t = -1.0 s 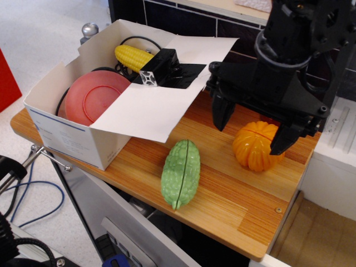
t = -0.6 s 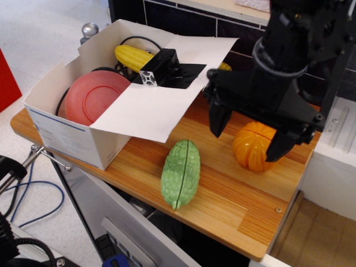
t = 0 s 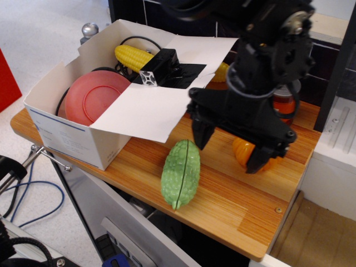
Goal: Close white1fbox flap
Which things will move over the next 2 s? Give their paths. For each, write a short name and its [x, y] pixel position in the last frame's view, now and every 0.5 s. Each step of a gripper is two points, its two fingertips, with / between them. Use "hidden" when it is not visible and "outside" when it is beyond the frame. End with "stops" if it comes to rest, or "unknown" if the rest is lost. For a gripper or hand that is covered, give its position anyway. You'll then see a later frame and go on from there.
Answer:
white cardboard box flap: [166, 89] [155, 83] [144, 77] [127, 65] [100, 56]
black robot gripper: [200, 149]/[250, 172] [174, 133]/[221, 160] [147, 116]/[192, 149] [114, 92]/[152, 127] [81, 80]/[113, 114]

